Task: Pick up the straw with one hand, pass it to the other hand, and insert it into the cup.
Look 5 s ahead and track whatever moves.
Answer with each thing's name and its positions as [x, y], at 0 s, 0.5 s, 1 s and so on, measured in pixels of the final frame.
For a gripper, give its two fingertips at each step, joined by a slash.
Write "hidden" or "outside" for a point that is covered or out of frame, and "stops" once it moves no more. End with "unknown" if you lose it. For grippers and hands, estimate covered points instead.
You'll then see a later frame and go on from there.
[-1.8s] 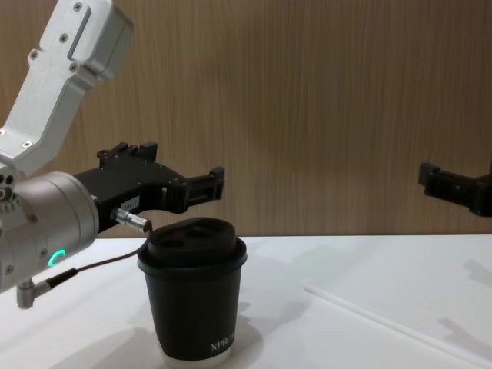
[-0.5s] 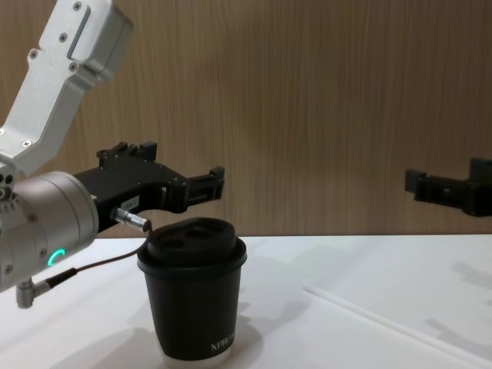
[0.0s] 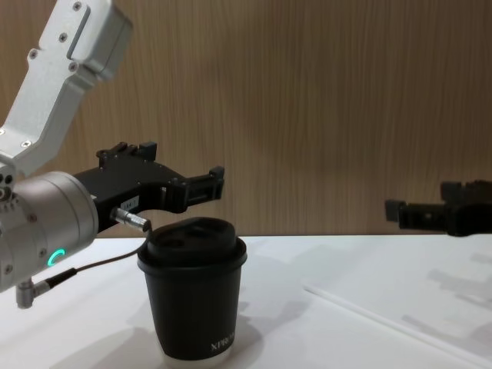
right gripper: [390, 211]/[445, 191] [404, 257]/[455, 229] [418, 295]/[465, 260] [429, 316]/[473, 274] [431, 330]/[473, 285] [425, 346]/[465, 301] [419, 351]/[456, 310] [416, 352]/[446, 319] [417, 352]/[435, 332] [423, 352]/[436, 337] [430, 350]/[438, 341]

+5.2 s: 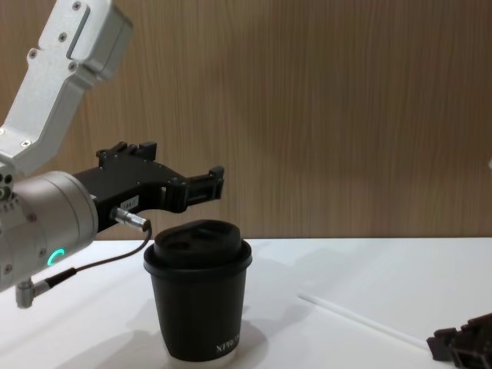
white straw: [398, 335] [402, 321] [388, 241] [352, 131] [312, 72] [272, 25] [249, 3] [243, 2] [240, 1] stops
left gripper: [151, 149]/[218, 174] [151, 149]/[218, 174] [151, 149]/[218, 174] [151, 149]/[218, 174] [151, 149]/[218, 174] [151, 149]/[218, 174] [152, 143]/[220, 167] [155, 128]/[223, 150] [161, 91]/[229, 106] [169, 40]/[237, 44] outside
right gripper: [433, 348]/[439, 341] [440, 335]/[445, 331] [423, 257]/[427, 254] [379, 150]/[383, 147] [331, 88]/[334, 84] [281, 37]/[284, 33] [254, 13]/[257, 10] [247, 10]/[250, 7] [243, 9]/[246, 6] stops

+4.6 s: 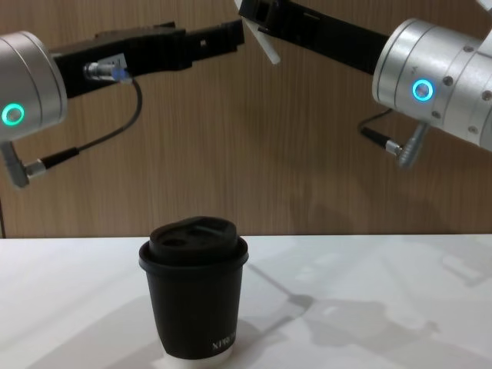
white straw: [239, 1] [239, 1] [239, 1] [239, 1] [239, 1] [239, 1] [239, 1] [237, 1] [232, 1] [224, 1] [217, 1]
right gripper: [242, 8]/[245, 5] [242, 8]/[245, 5] [242, 8]/[245, 5] [242, 8]/[245, 5] [242, 8]/[245, 5] [242, 8]/[245, 5] [242, 8]/[245, 5] [242, 8]/[245, 5] [242, 8]/[245, 5] [237, 6]/[249, 5] [237, 3]/[264, 7]

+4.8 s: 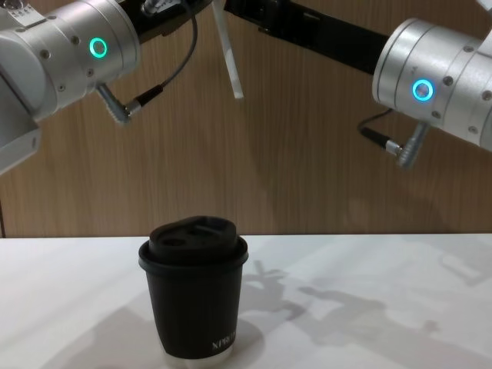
white straw: [217, 1] [219, 2] [220, 3] [222, 5] [220, 4] [218, 4] [203, 25] [188, 47] [180, 78] [175, 105] [175, 117]
left gripper: outside outside outside [224, 0]/[233, 0] [221, 0]/[229, 0] [218, 0]/[226, 0] [214, 11]/[222, 11] [210, 22]/[218, 22] [203, 58]/[210, 57] [197, 90]/[203, 89] [195, 110]/[202, 109]
right gripper: [229, 2]/[255, 5] [248, 5]/[277, 9] [267, 8]/[299, 13] [285, 11]/[321, 17] [313, 25]/[348, 31] [341, 39]/[374, 45] [343, 41]/[377, 47] stops

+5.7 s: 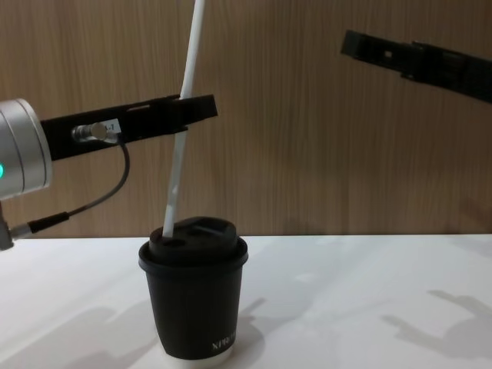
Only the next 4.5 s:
white straw: [183, 116] [187, 125] [191, 131] [194, 137] [196, 171] [178, 210] [178, 220] stops
left gripper: [204, 107]/[211, 106] [208, 119]/[214, 118] [210, 134]/[218, 133] [213, 148]/[221, 148] [202, 148]/[229, 147] [178, 125]/[231, 121] [149, 59]/[211, 57] [111, 5]/[177, 7] [71, 0]/[133, 0] [58, 0]/[121, 0]

